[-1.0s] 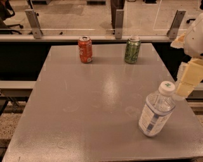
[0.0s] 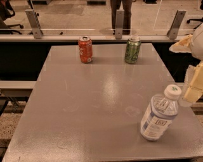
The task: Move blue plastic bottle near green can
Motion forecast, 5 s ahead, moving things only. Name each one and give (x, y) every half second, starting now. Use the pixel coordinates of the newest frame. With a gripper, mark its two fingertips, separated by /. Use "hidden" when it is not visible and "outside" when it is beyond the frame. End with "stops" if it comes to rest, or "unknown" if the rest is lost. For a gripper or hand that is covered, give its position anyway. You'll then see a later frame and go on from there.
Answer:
clear plastic bottle with blue label: (160, 114) (160, 113) (160, 113) (160, 113) (160, 113) (160, 113) (160, 113) (160, 94) (158, 70) (154, 57) (150, 50)
robot gripper: (169, 49)/(182, 104) (163, 57)/(182, 115) (156, 65)/(180, 125) (151, 69)/(180, 133) (147, 74)/(180, 140) (147, 84)/(169, 132) (147, 95)/(159, 123) (149, 79)/(156, 102) (149, 56)/(154, 73) (147, 45)/(149, 58) (144, 40)/(145, 49)

